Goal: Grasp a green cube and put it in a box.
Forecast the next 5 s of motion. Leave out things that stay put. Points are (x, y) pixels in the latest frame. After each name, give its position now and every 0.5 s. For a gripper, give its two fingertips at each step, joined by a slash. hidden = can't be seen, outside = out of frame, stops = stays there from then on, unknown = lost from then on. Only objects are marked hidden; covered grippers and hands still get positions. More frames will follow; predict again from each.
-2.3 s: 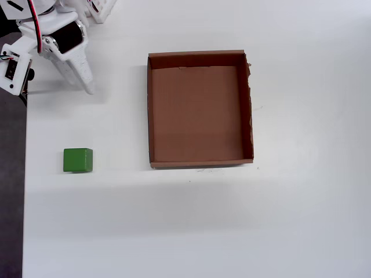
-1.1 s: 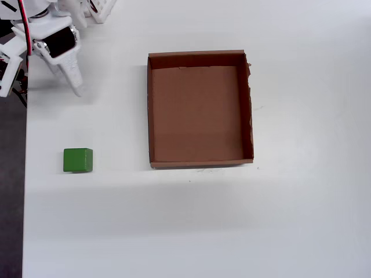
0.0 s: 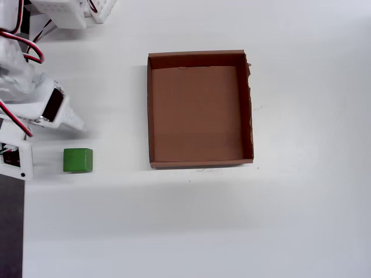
green cube: (78, 160) (78, 160) (78, 160) (78, 160) (77, 160) (76, 160) (75, 159) (73, 158) (116, 133) (159, 109) hidden
gripper: (46, 113)/(58, 118) (47, 140)/(59, 144) (60, 144)/(73, 147) (63, 146)/(76, 148) (63, 146)/(71, 147) (59, 154)/(65, 155) (58, 154)/(60, 154) (56, 151)/(56, 151) (80, 125)/(80, 125) (139, 103)/(139, 103) (167, 96)/(168, 96)

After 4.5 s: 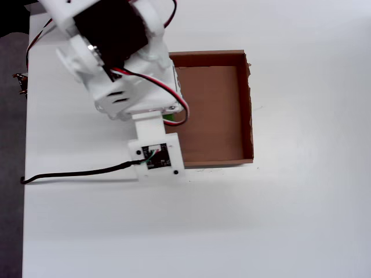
green cube: (159, 109) hidden hidden hidden (197, 108) stops
gripper: (139, 103)/(139, 103) (167, 96)/(168, 96) (176, 100)/(176, 99) (174, 99)/(175, 99) (147, 113)/(154, 113) (43, 74)/(47, 78) (55, 64)/(59, 68) (56, 58)/(60, 62) stops

